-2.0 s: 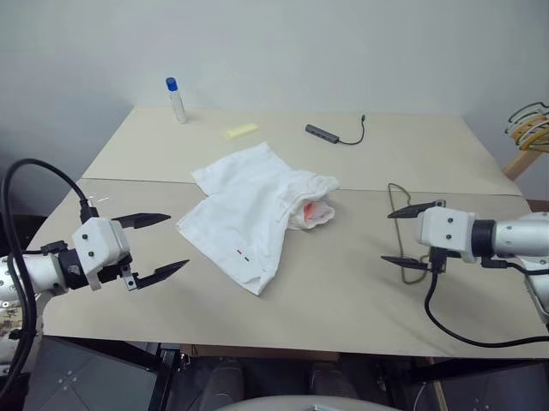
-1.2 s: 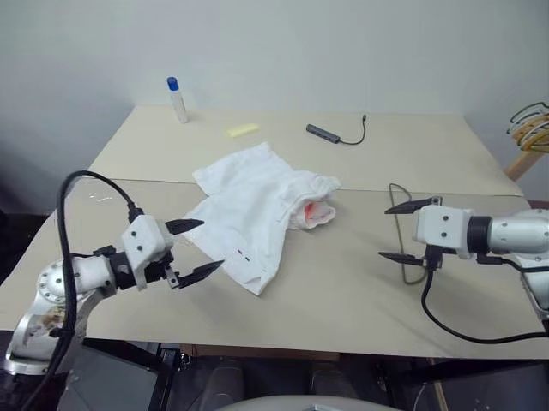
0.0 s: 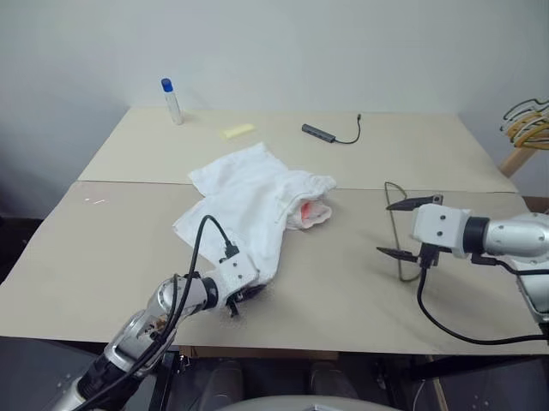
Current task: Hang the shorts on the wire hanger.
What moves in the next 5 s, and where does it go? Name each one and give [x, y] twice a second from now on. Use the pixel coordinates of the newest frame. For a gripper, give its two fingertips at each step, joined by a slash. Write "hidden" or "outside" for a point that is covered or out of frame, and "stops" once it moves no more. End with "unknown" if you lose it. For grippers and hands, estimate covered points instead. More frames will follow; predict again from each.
white shorts: [251, 211] [245, 205] [245, 202] [246, 204] [246, 207] [245, 222] [250, 250] [251, 257] [246, 259] [240, 266] [240, 264]
green wire hanger: [414, 232] [407, 229] [415, 233] [415, 233] [415, 233] [412, 231] [412, 231] [411, 231] [406, 228] stops
left gripper: [260, 280]/[266, 285] [245, 266]/[250, 270] [196, 245]/[198, 250] [182, 241]/[184, 247] [165, 237]/[167, 242] [148, 255]/[151, 260] [153, 303]/[155, 310] [158, 289]/[157, 318] [143, 239]/[151, 285] [149, 231]/[159, 278] [160, 235]/[170, 281]
right gripper: [386, 209]/[376, 247] [368, 198]/[360, 236] [317, 186]/[314, 216] [321, 202]/[319, 221] [328, 219]/[326, 228] [332, 260]/[330, 266] [339, 306]/[337, 313] [342, 284]/[348, 310] [339, 202]/[329, 227] [324, 225]/[322, 228] [326, 213]/[324, 216]

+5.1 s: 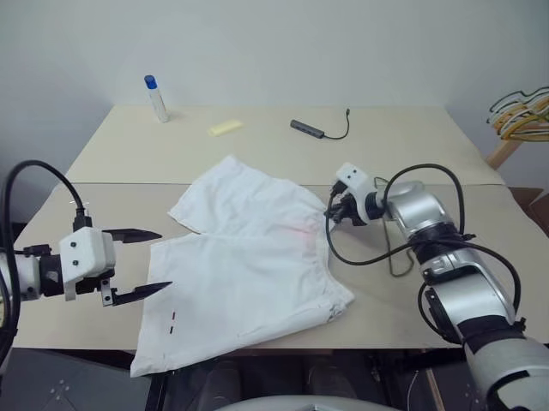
green wire hanger: [404, 225] [402, 224] [399, 223] [394, 222] [388, 212] [379, 197] [326, 169] [280, 170] [257, 154] [234, 138] [220, 129]
left gripper: [162, 236]/[172, 282] [165, 238]/[174, 283] [185, 224]/[197, 270] [208, 207]/[223, 255] [215, 197]/[233, 240] [217, 191]/[240, 224] [248, 168]/[263, 179] [262, 150]/[266, 151] [231, 134]/[234, 136] [199, 118]/[202, 122] [177, 112]/[181, 116]
right gripper: [326, 211]/[324, 214] [323, 200]/[322, 205] [337, 207]/[336, 215] [357, 218]/[355, 226] [360, 216]/[358, 222] [360, 206]/[358, 210] [324, 189]/[323, 192] [292, 199]/[290, 203] [312, 197]/[307, 209] [332, 195]/[325, 214] [324, 210]/[323, 228]

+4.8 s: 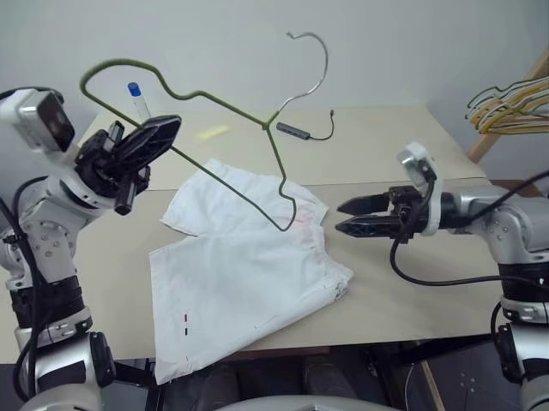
green wire hanger: [219, 134] [221, 123] [225, 119] [233, 116] [304, 151] [372, 222] [385, 254] [372, 251] [359, 249] [346, 239] [336, 237]
left gripper: [178, 116]/[181, 120] [176, 105]/[180, 109] [179, 104]/[182, 108] [198, 122]/[202, 135] [213, 172]/[223, 198] [227, 206]/[237, 243] [236, 214]/[243, 253] [235, 216]/[242, 255] [234, 219]/[242, 257] [235, 221]/[244, 259] [237, 223]/[245, 261]
right gripper: [336, 209]/[335, 227] [306, 212]/[306, 231] [291, 214]/[291, 225] [289, 212]/[288, 216] [333, 229]/[332, 232] [390, 279]/[389, 283] [407, 305]/[406, 309] [398, 304]/[398, 308] [390, 303]/[389, 307] [381, 291]/[380, 295] [374, 290]/[374, 293]

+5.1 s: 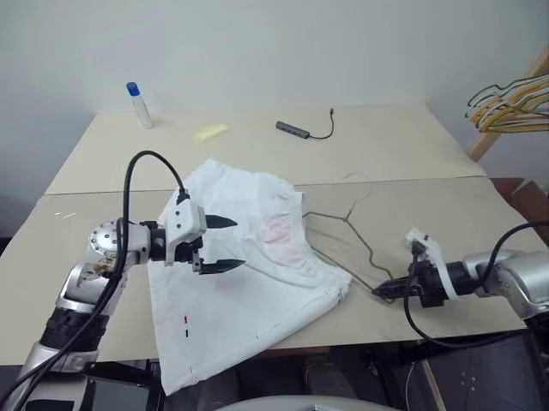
green wire hanger: [334, 237] [335, 228] [336, 219] [336, 210] [304, 203] [271, 196] [256, 191] [255, 181] [254, 170] [253, 170] [250, 165]
left gripper: [238, 223]/[245, 261] [238, 221]/[246, 259] [238, 219]/[247, 256] [240, 213]/[250, 251] [232, 189]/[234, 230] [223, 165]/[218, 209] [218, 161]/[213, 198] [211, 162]/[215, 187] [206, 161]/[217, 176] [207, 161]/[217, 175] [202, 158]/[213, 172]
right gripper: [373, 290]/[372, 293] [371, 281]/[370, 283] [369, 271]/[368, 274] [366, 262]/[365, 265] [345, 252]/[344, 255] [324, 241]/[323, 245] [322, 230]/[319, 237] [342, 208]/[333, 225] [361, 193]/[348, 214] [314, 228]/[300, 241] [306, 234]/[305, 237]

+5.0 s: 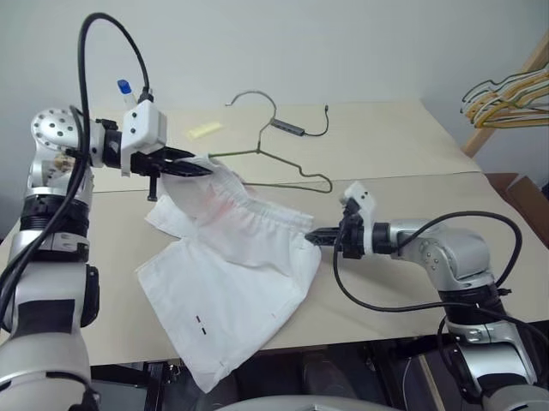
white shorts: [229, 267] [250, 260] [260, 255] [269, 237] [270, 235] [274, 240] [312, 237] [349, 234] [406, 231] [484, 229] [500, 234]
green wire hanger: [250, 165] [246, 173] [250, 179] [260, 168] [262, 164] [269, 167] [333, 160] [398, 154] [486, 150] hidden hidden
left gripper: [202, 158]/[213, 172] [196, 164]/[208, 181] [199, 170]/[209, 184] [207, 159]/[217, 174] [207, 154]/[219, 169] [212, 156]/[223, 170] [222, 133]/[236, 161] [233, 109]/[248, 152] [245, 97]/[262, 150] [252, 98]/[268, 154] [254, 105]/[270, 161]
right gripper: [306, 234]/[305, 237] [335, 218]/[333, 221] [345, 201]/[343, 205] [335, 168]/[328, 176] [333, 162]/[320, 193] [319, 163]/[305, 186] [369, 167]/[358, 184] [419, 172]/[411, 182] [491, 178]/[486, 183] outside outside

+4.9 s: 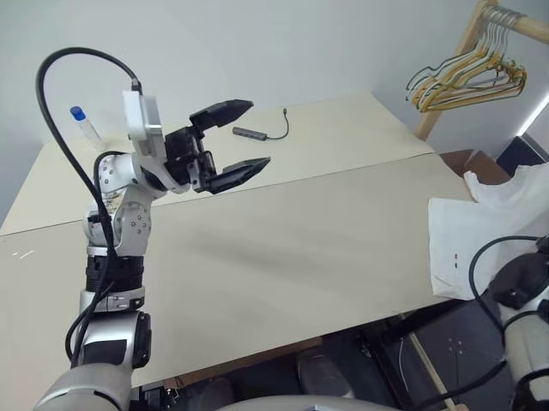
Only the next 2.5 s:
white shorts: [502, 232] [493, 242] [494, 243] [497, 247] [511, 268] [528, 289]
left gripper: [254, 104]/[271, 158] [252, 113]/[268, 170] [252, 115]/[268, 172] [244, 123]/[261, 178] [205, 162]/[230, 202] [176, 205]/[204, 232]

